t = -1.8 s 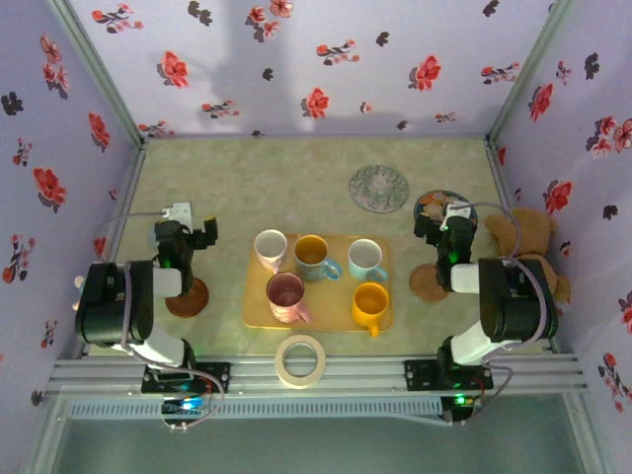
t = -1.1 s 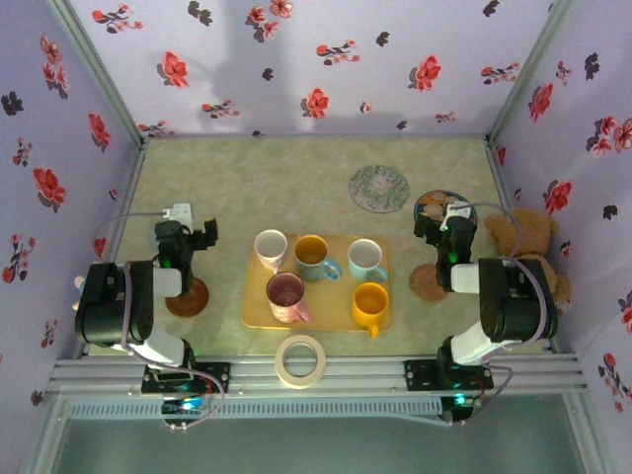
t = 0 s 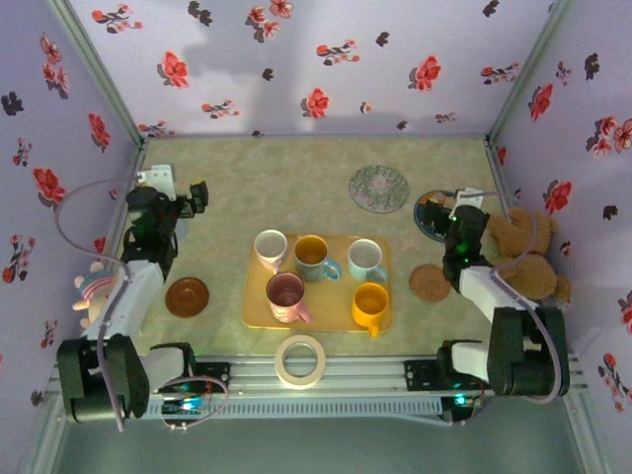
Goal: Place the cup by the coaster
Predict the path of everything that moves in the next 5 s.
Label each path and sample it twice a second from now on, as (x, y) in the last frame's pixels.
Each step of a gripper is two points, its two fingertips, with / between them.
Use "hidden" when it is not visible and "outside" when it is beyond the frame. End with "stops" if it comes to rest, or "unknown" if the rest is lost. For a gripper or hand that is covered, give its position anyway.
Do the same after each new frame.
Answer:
blue-grey round coaster: (167, 232) (167, 232) (167, 232) (167, 232) (167, 232) (167, 232) (167, 232) (168, 231) (182, 225) (195, 219) (209, 213)
robot's left gripper: (159, 183)/(197, 181) (153, 183)/(190, 174) (157, 207)/(193, 193) (162, 222)/(194, 207) (161, 228)/(181, 216) (167, 235)/(172, 231) (171, 234)/(171, 234) (168, 229)/(168, 229) (166, 226)/(166, 226) (177, 221)/(177, 221) (212, 209)/(212, 209)
robot's right gripper: (436, 201)/(471, 210) (430, 188)/(466, 194) (402, 190)/(435, 192) (379, 195)/(410, 195) (356, 204)/(386, 202) (347, 207)/(376, 204) (344, 208)/(375, 205) (342, 205)/(373, 202) (338, 203)/(369, 201) (341, 201)/(372, 200) (343, 201)/(375, 200)

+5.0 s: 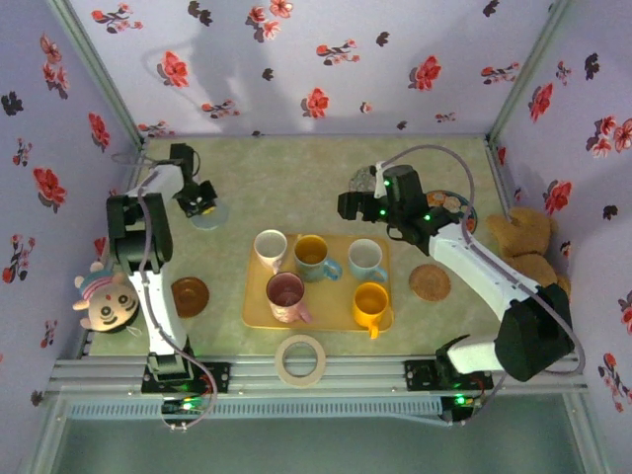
blue-grey round coaster: (209, 213) (245, 203) (273, 201) (287, 199) (292, 199) stops
robot's left gripper: (211, 210)/(211, 210) (247, 199)/(247, 199) (275, 198)/(275, 198) (290, 196)/(290, 196) (296, 196)/(296, 195) (294, 195)/(299, 192) (278, 162)/(288, 158) (242, 170)/(273, 163) (226, 197)/(257, 189) stops
robot's right gripper: (343, 201)/(375, 200) (345, 203)/(378, 201) (347, 203)/(380, 203) (350, 205)/(384, 204) (352, 204)/(385, 204) (352, 204)/(385, 204) (355, 202)/(390, 201) (358, 187)/(393, 184) (354, 183)/(386, 179) (348, 187)/(378, 183) (348, 196)/(375, 192)

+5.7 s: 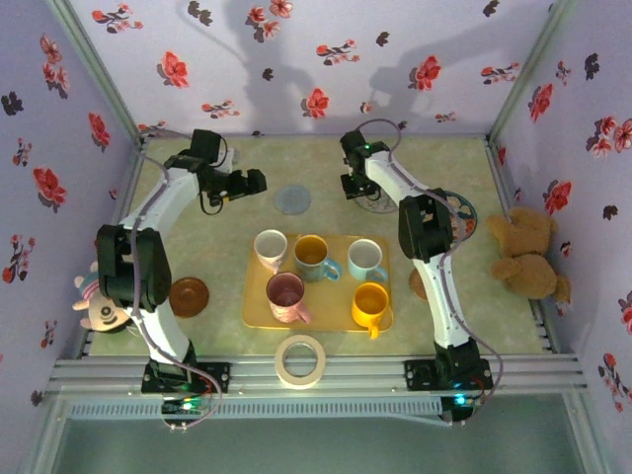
blue-grey round coaster: (293, 199) (293, 199) (293, 199) (293, 199) (293, 199) (293, 199) (293, 199) (292, 199) (287, 199) (281, 199) (276, 199)
green floral coaster: (379, 189) (377, 190) (375, 191) (372, 193) (363, 197) (352, 200) (351, 200) (350, 201) (349, 201) stops
robot's left gripper: (233, 197)/(262, 188) (234, 190)/(262, 180) (236, 191)/(264, 181) (237, 191)/(265, 181) (238, 193)/(267, 183) (239, 194)/(267, 183) (270, 187)/(284, 183) (284, 195)/(289, 193) (280, 202)/(285, 200) (266, 203)/(272, 201) (265, 201)/(272, 198)
robot's right gripper: (354, 196)/(363, 194) (362, 194)/(363, 194) (358, 196)/(359, 196) (349, 199)/(350, 199) (339, 202)/(340, 202) (328, 204)/(329, 204) stops

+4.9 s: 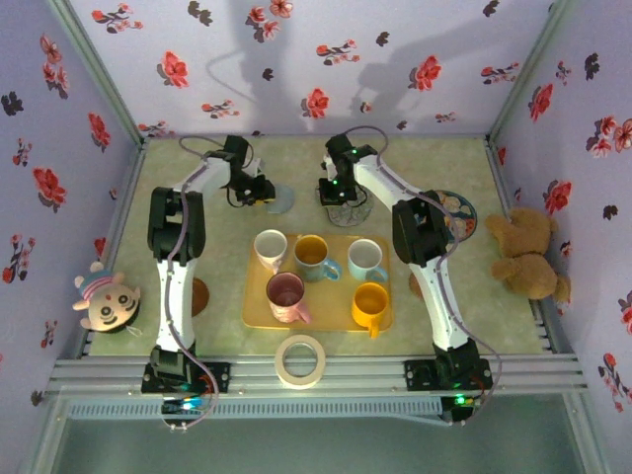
green floral coaster: (346, 201) (340, 201) (335, 200) (331, 200) stops
robot's left gripper: (266, 201)/(272, 199) (263, 191)/(272, 188) (257, 188)/(268, 185) (254, 193)/(265, 190) (253, 195)/(264, 191) (251, 190)/(262, 187) (239, 178)/(258, 174) (217, 174)/(250, 168) (182, 223)/(216, 210) (178, 276)/(200, 259) (187, 288)/(192, 282)
robot's right gripper: (324, 205)/(325, 205) (318, 201)/(318, 201) (312, 200)/(313, 200) (308, 199)/(310, 200) (299, 199)/(310, 201) (294, 197)/(311, 200) (295, 175)/(322, 176) (315, 176)/(346, 173) (336, 198)/(368, 191) (342, 226)/(371, 213) (338, 228)/(367, 214)

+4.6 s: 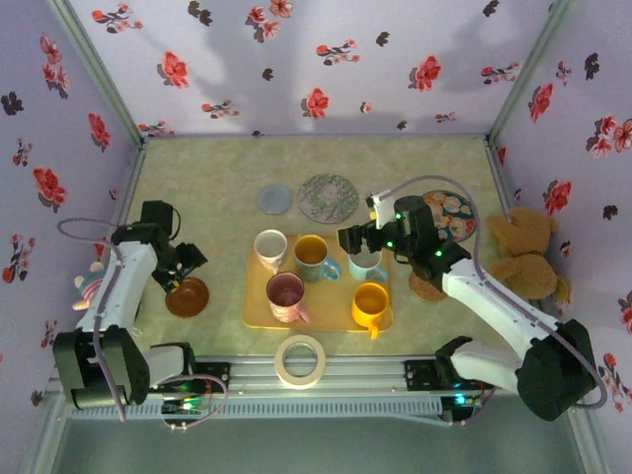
dark brown wooden coaster: (187, 296) (187, 296) (187, 296) (188, 292) (194, 276) (203, 250) (214, 225) (220, 213) (225, 206) (229, 204) (231, 203)
robot's left gripper: (179, 282)/(199, 266) (187, 291)/(192, 286) (191, 292)/(191, 292) (193, 289)/(193, 289) (199, 271)/(199, 271) (209, 246)/(209, 246) (220, 221)/(220, 221) (226, 208)/(226, 208) (233, 203)/(233, 203) (236, 202)/(237, 201) (235, 202)/(240, 200)
robot's right gripper: (341, 230)/(370, 216) (338, 229)/(367, 214) (337, 227)/(366, 213) (337, 227)/(367, 213) (334, 224)/(363, 212) (324, 214)/(351, 202) (319, 210)/(347, 199) stops

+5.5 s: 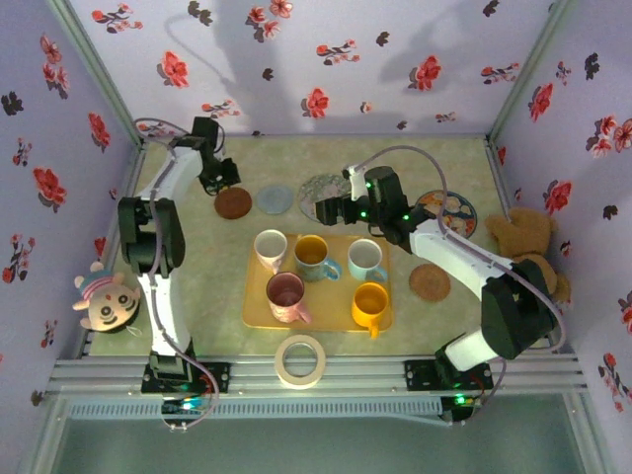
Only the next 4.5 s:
robot's left gripper: (229, 186)/(235, 184) (226, 173)/(227, 172) (235, 193)/(235, 193) (230, 205)/(230, 205) (226, 204)/(226, 204) (231, 203)/(232, 202) (228, 160)/(243, 156) (235, 155)/(265, 155) (269, 178)/(295, 189) (284, 185)/(307, 201)
robot's right gripper: (319, 206)/(348, 197) (322, 202)/(352, 193) (327, 200)/(358, 192) (329, 199)/(360, 191) (329, 200)/(360, 192) (333, 199)/(365, 192) (362, 177)/(397, 173) (398, 186)/(432, 189) (411, 190)/(439, 194) (408, 204)/(432, 207)

